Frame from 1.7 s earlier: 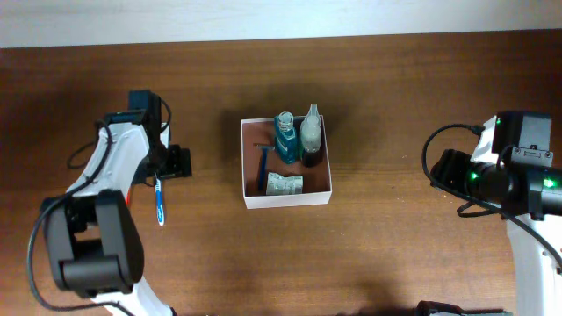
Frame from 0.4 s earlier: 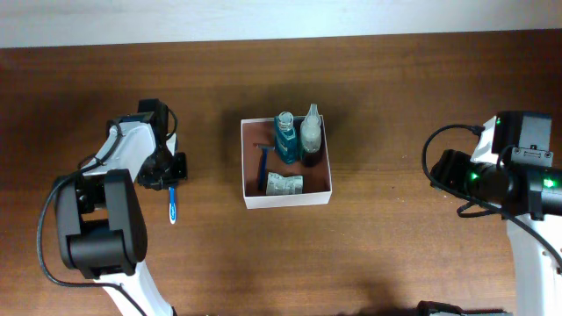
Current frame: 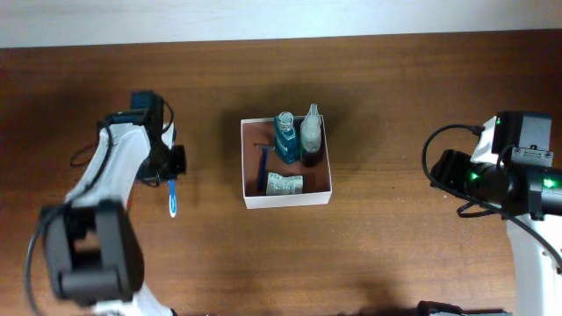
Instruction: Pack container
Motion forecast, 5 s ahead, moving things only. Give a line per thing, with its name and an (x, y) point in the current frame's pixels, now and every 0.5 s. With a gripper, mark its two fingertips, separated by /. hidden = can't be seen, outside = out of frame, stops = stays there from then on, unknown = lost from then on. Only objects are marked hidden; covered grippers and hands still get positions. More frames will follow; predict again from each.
blue and white toothbrush: (172, 183) (227, 165) (254, 161) (253, 164) stops
red and teal toothpaste tube: (122, 198) (122, 198) (122, 198) (122, 198) (122, 198) (122, 198) (122, 198) (132, 196) (139, 193) (156, 178) (208, 163)
robot's left gripper: (172, 177)/(175, 177) (232, 150)/(235, 150) (256, 155)/(258, 155) (246, 157)/(270, 157) (160, 145)/(200, 142) (99, 192)/(138, 182) (116, 202)/(151, 195) (130, 200)/(148, 196) (139, 198)/(144, 196) (150, 197)/(153, 196) (229, 151)/(232, 151)

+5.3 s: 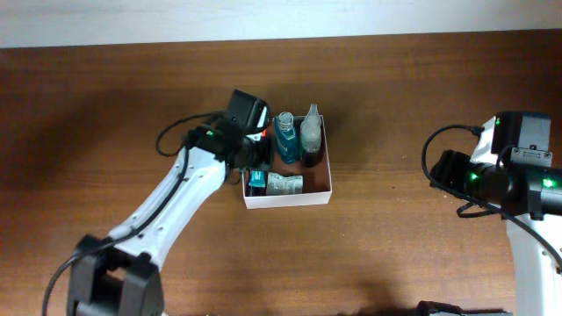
red and teal toothpaste tube: (261, 156) (265, 166) stops
robot's left gripper: (259, 154)/(262, 154) (238, 161)/(262, 163) (134, 133)/(182, 126) (118, 138)/(174, 135) (126, 219)/(179, 217) (127, 222)/(180, 219) (127, 222)/(180, 220) (127, 222)/(180, 220) (128, 222)/(180, 220) (128, 222)/(180, 220) (139, 220)/(188, 218)
robot's right gripper: (432, 172)/(463, 185) (432, 171)/(463, 184) (388, 122)/(436, 124) (407, 150)/(459, 153) (415, 211)/(466, 212) (414, 211)/(466, 212) (407, 211)/(456, 211) (393, 188)/(440, 184) (386, 194)/(431, 189) stops

